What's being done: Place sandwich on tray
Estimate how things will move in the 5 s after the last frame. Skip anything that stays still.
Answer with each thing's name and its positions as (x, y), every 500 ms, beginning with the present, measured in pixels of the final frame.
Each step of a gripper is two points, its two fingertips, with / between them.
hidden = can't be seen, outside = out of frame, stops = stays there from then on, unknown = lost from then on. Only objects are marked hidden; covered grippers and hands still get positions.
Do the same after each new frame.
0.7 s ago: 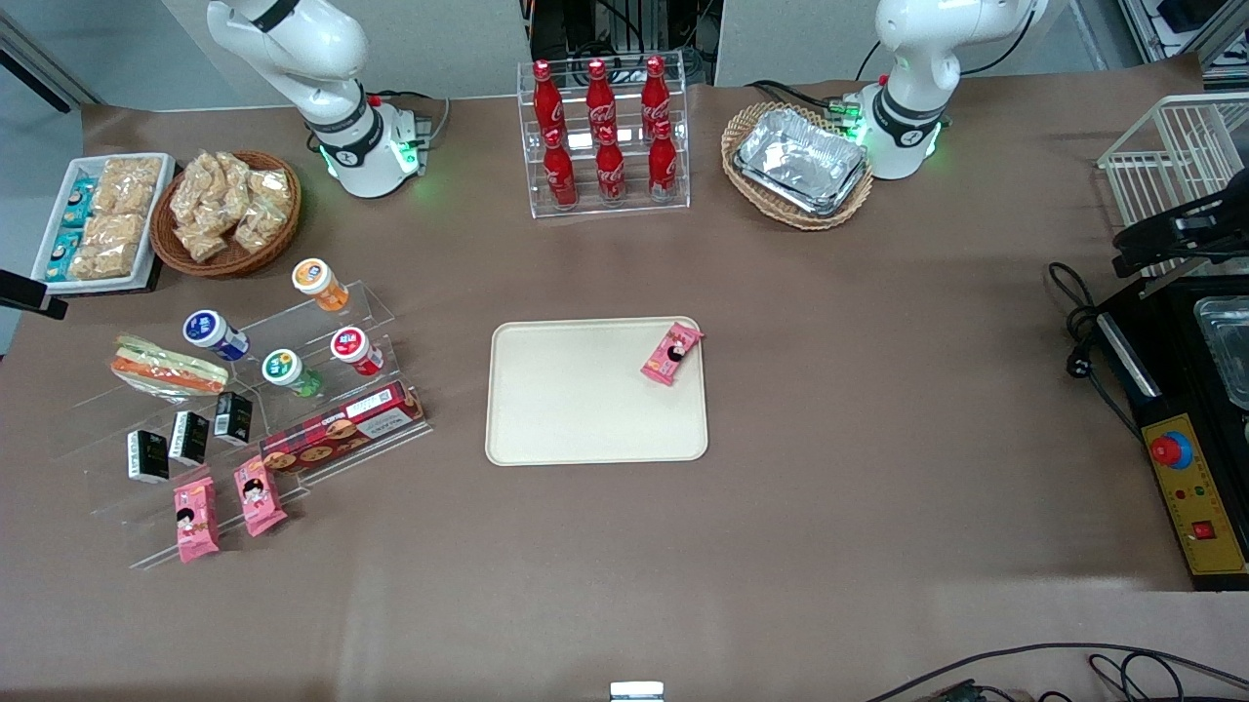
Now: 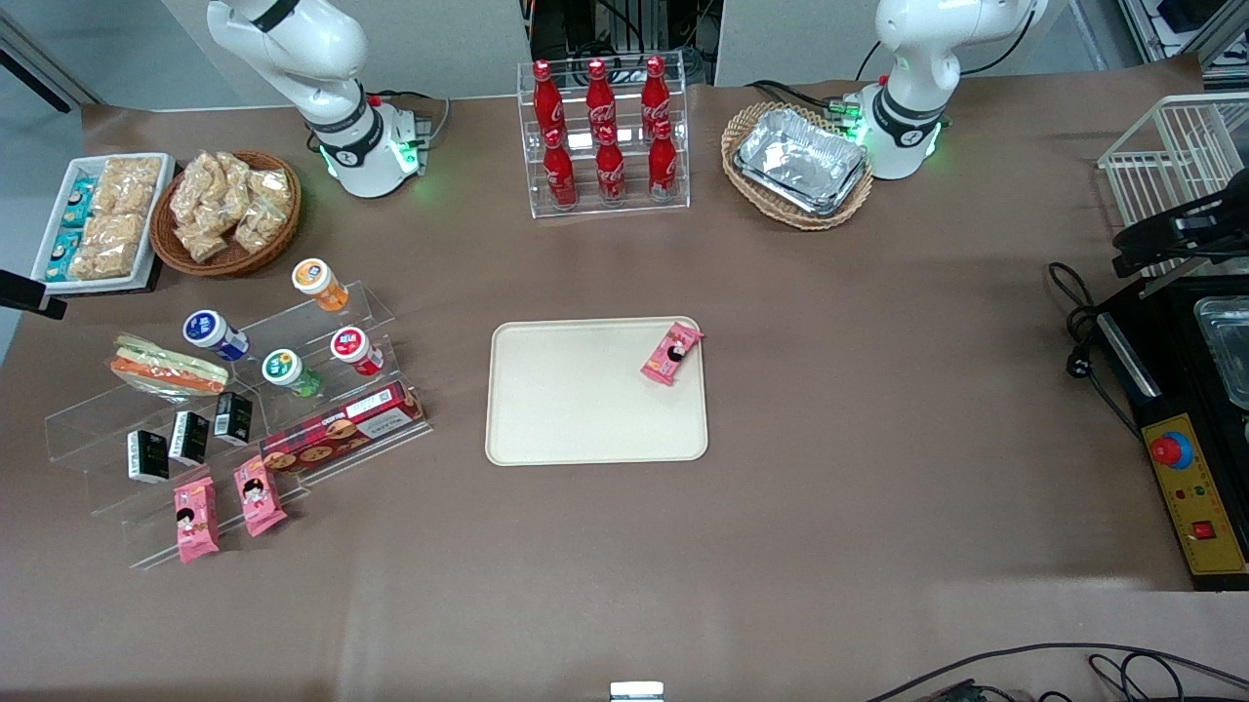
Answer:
wrapped sandwich: (170, 367) (170, 367) (170, 367) (170, 367) (170, 367) (170, 367) (170, 367) (144, 370) (113, 375) (137, 384) (185, 395)
gripper: outside/(63, 313) outside/(60, 316) (16, 289)/(50, 335) (65, 291)/(65, 356) (105, 317)/(94, 377) (139, 332)/(124, 388) (158, 344)/(143, 398) (162, 357)/(151, 395) (120, 371)/(115, 394) (37, 370)/(41, 386) (56, 384)/(73, 391)

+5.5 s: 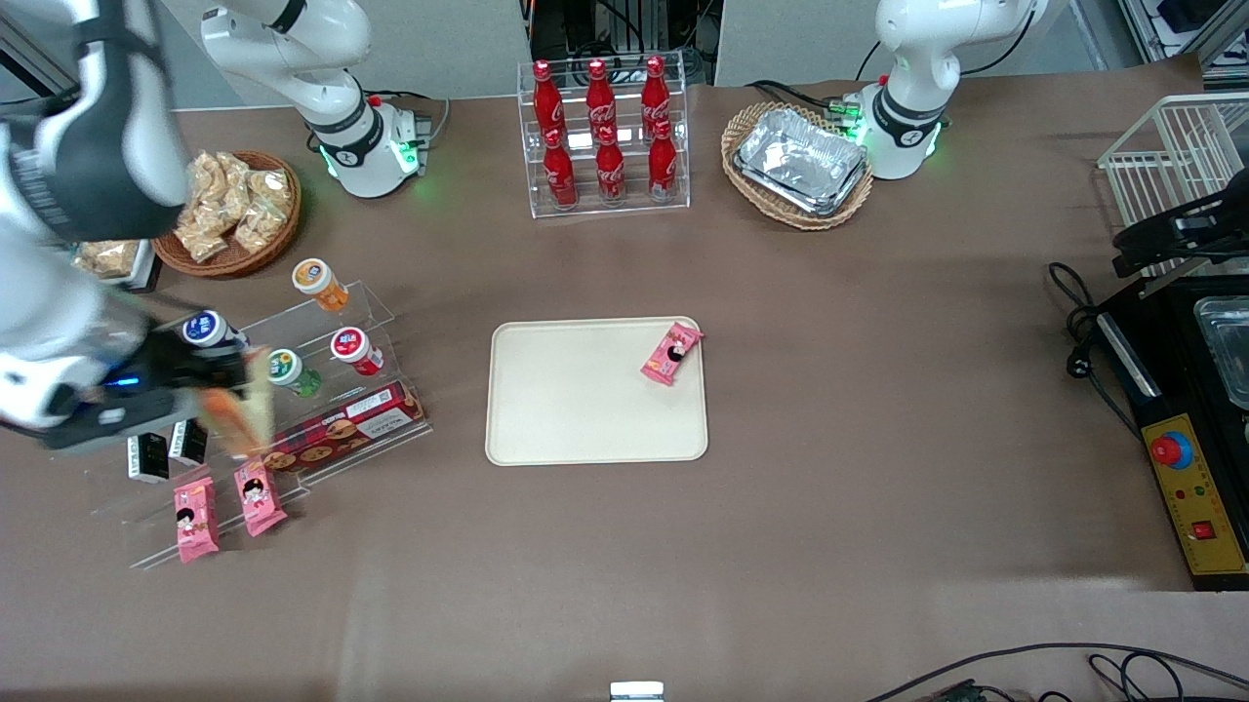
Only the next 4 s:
wrapped sandwich: (236, 408) (379, 402) (507, 398) (554, 399) (577, 399) (574, 414) stops
gripper: (228, 401)/(250, 393) (409, 370)/(427, 354) (494, 400)/(503, 381) (552, 404)/(556, 386) (581, 405)/(582, 386) (576, 426)/(577, 407) (571, 439)/(574, 407) (546, 458)/(562, 405) (385, 447)/(427, 391)

